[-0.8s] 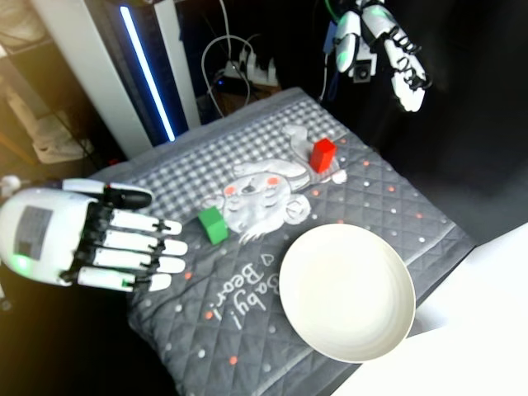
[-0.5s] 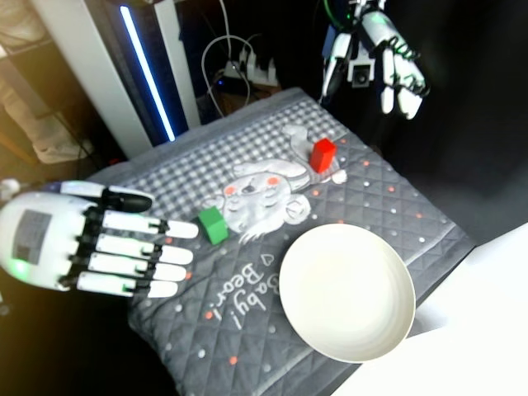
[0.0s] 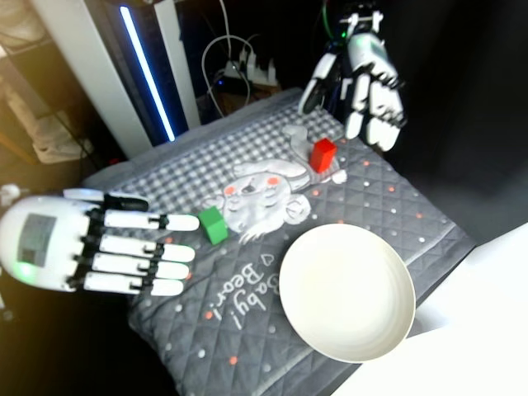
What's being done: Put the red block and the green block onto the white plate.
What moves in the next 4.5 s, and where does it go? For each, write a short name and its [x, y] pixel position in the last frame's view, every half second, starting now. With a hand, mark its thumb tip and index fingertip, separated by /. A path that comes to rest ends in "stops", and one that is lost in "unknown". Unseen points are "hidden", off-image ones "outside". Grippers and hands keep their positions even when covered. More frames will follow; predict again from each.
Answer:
red block: [323, 155] [323, 155] [323, 155] [323, 155] [323, 155] [322, 155] [320, 153] [329, 162] [357, 200] [348, 251]
green block: [213, 225] hidden hidden [213, 225] [213, 225] [214, 223] [213, 221] hidden [319, 248] hidden
left robot hand: [148, 205]/[199, 223] [186, 188]/[239, 183] [192, 196]/[253, 200] [199, 205]/[262, 218] [204, 212]/[252, 222] [205, 215]/[245, 223] [204, 215]/[232, 227] [221, 222]/[250, 230] [289, 241]/[323, 247] [307, 245]/[364, 253]
right robot hand: [302, 114]/[350, 138] [296, 117]/[345, 144] [296, 128]/[334, 164] [299, 137]/[329, 181] [312, 143]/[329, 179] [312, 146]/[325, 179] [308, 148]/[319, 177] [315, 159]/[326, 185] [339, 198]/[361, 224] [331, 219]/[374, 260]

